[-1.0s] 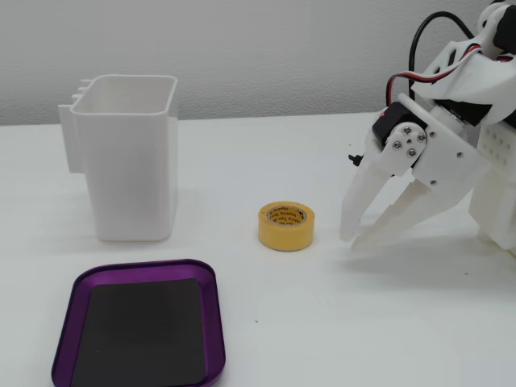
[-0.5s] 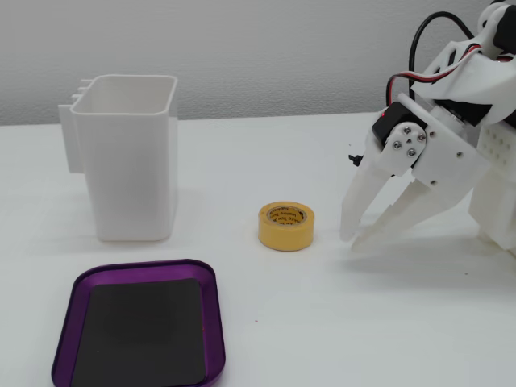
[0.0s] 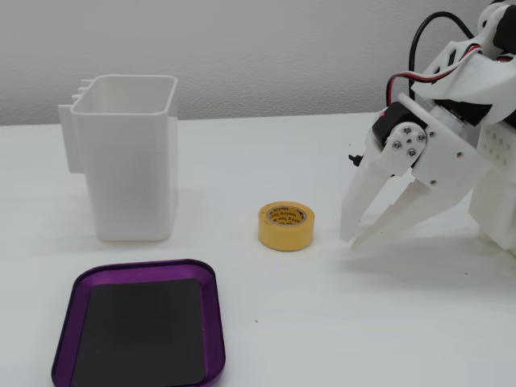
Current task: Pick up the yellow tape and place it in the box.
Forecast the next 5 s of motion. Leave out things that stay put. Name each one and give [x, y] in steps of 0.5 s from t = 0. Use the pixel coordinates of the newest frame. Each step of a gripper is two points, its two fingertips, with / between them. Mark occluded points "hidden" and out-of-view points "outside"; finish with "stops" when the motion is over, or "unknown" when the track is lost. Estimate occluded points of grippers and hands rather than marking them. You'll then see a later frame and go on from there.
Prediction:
yellow tape roll: [286, 226] [286, 226] [286, 226] [286, 226] [286, 226] [286, 226] [286, 226] [286, 226] [286, 226] [295, 226] [297, 195]
white robot gripper: [345, 239]/[353, 248] [345, 239]/[353, 248] [345, 239]/[353, 248] [333, 218]/[341, 228] [305, 201]/[331, 224] [293, 190]/[331, 220] [292, 198]/[331, 228] [292, 205]/[332, 235] [297, 222]/[339, 248] [303, 227]/[337, 250] [307, 198]/[320, 223]

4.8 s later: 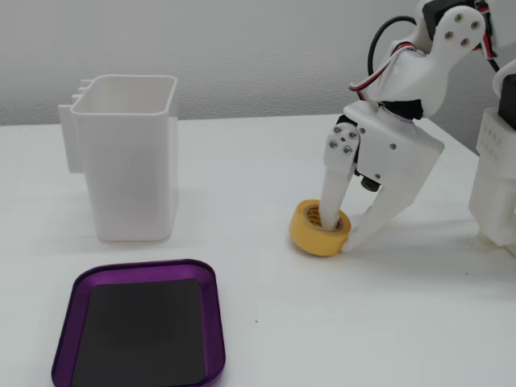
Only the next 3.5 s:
yellow tape roll: [320, 228] [261, 146] [187, 232] [143, 301] [135, 314] stops
white robot gripper: [328, 231]/[343, 249] [277, 148]/[285, 185] [202, 235]/[215, 264] [167, 267]/[200, 289] [209, 149]/[253, 188] [270, 131]/[312, 173] [312, 209]/[343, 235] [338, 242]/[354, 255]

